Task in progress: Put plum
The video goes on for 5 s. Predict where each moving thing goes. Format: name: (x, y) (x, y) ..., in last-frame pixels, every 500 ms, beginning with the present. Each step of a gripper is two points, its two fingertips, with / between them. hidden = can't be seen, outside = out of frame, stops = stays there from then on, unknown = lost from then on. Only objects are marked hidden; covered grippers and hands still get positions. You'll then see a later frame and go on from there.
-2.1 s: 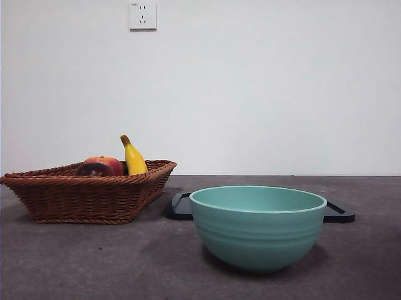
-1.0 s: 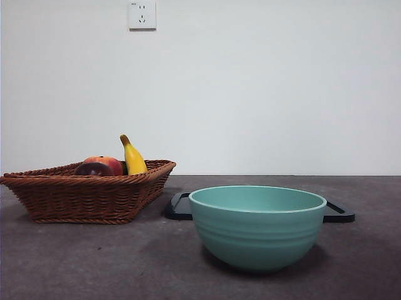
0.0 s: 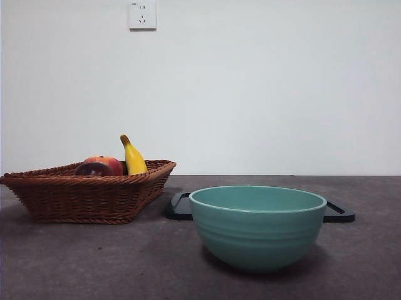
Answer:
dark red plum: (95, 181) (95, 181) (95, 181) (95, 181) (95, 181) (95, 181) (95, 181) (94, 181) (92, 181) (94, 155) (131, 88)
left black gripper: outside outside outside outside (0, 30)/(19, 1) (29, 59)/(71, 32) (63, 113)/(105, 99) (74, 164)/(114, 156) (75, 185)/(112, 183) (79, 159)/(112, 156) (112, 93)/(147, 80)

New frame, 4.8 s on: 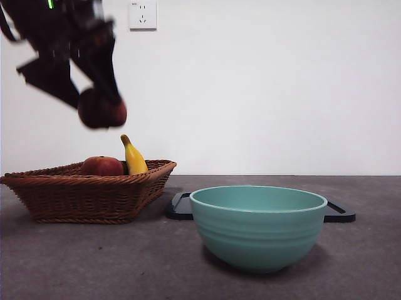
dark red plum: (102, 108) (179, 57) (239, 177) (255, 216) (259, 220) stops
left black gripper: (85, 109)/(119, 103) (158, 68)/(196, 43) (217, 181)/(260, 177) (237, 217)/(286, 216) (249, 182)/(297, 175) outside (51, 41)/(85, 0) (39, 61)/(62, 0) (37, 64)/(57, 0) stops
right black gripper: outside outside outside outside outside outside outside outside (324, 92)/(366, 129) (292, 165)/(329, 178) (283, 207)/(303, 207)

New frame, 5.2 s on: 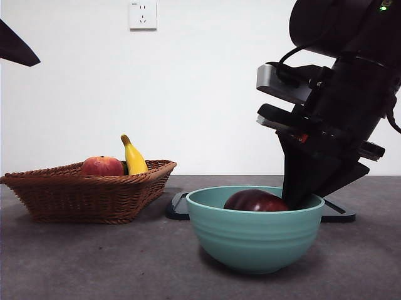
dark red plum: (256, 220) (252, 151) (252, 160) (251, 180) stops
teal ribbed bowl: (255, 228) (252, 157) (252, 164) (252, 185) (252, 188) stops
left black gripper: (37, 64)/(58, 0) (37, 64)/(58, 0) (37, 64)/(58, 0) (37, 64)/(58, 0) (37, 64)/(58, 0) (37, 64)/(58, 0) (37, 64)/(58, 0) (37, 64)/(58, 0) (78, 44)/(102, 0) (162, 37)/(192, 17) (214, 95)/(248, 74)
right black gripper: (286, 211)/(298, 210) (281, 147)/(292, 147) (279, 156)/(287, 156) (276, 175)/(286, 178) (295, 121)/(315, 128) (333, 22)/(358, 29) (358, 0)/(384, 6) (361, 0)/(387, 5) stops

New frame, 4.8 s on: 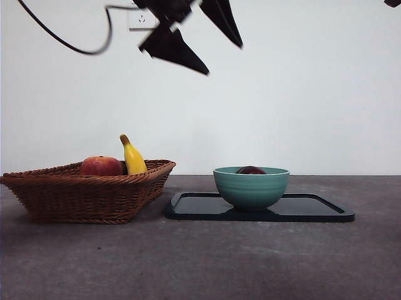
dark red plum: (251, 183) (251, 183) (251, 183) (251, 183) (251, 183) (257, 181) (250, 138) (173, 13) (101, 13) (84, 124) (88, 177)
left black gripper: (208, 74)/(241, 47) (225, 132)/(259, 119) (235, 156)/(269, 152) (237, 157)/(271, 154) (240, 174)/(273, 170) (245, 178)/(274, 178) (237, 133)/(268, 131) (161, 12)/(191, 12) (83, 6)/(118, 0) (71, 116)/(105, 115) (83, 173)/(112, 173)
right black gripper: (361, 0)/(387, 4) (364, 0)/(390, 6) (366, 0)/(393, 7) (367, 0)/(393, 7) (367, 0)/(393, 7) (369, 0)/(395, 9) (371, 0)/(397, 15) stops

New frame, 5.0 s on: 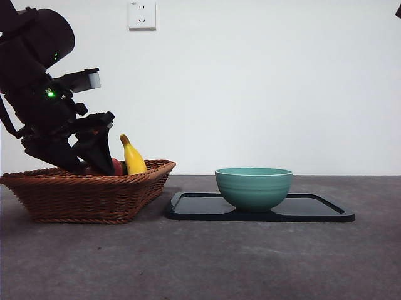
teal ribbed bowl: (254, 189) (254, 189) (254, 189) (254, 189) (254, 189) (254, 189) (254, 189) (252, 182) (253, 152) (259, 119) (262, 198)
left black gripper: (83, 175)/(113, 175) (80, 176)/(117, 178) (81, 103)/(115, 86) (63, 58)/(87, 19) (53, 49)/(72, 0) stops
right black gripper: (371, 0)/(397, 16) (371, 0)/(397, 16) (370, 0)/(397, 16) (369, 0)/(395, 14) (362, 0)/(389, 21) (302, 83)/(329, 97) (276, 158)/(300, 166) (280, 172)/(287, 174) (285, 140)/(291, 142) (295, 97)/(305, 100) (296, 175)/(306, 178)

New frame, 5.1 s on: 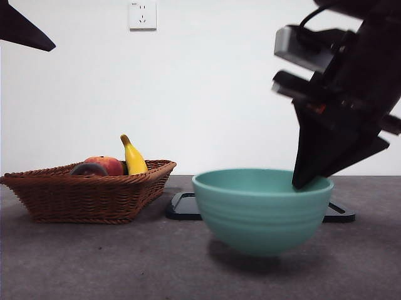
teal ribbed bowl: (263, 211) (262, 229) stops
left black gripper: (53, 48)/(73, 0) (53, 48)/(73, 0) (53, 48)/(73, 0) (53, 48)/(72, 0) (51, 49)/(70, 0) (58, 25)/(64, 15) (61, 21)/(66, 13) outside outside outside outside
right black gripper: (296, 187)/(306, 190) (294, 204)/(305, 205) (299, 129)/(336, 137) (363, 0)/(397, 14) outside outside outside outside outside outside outside

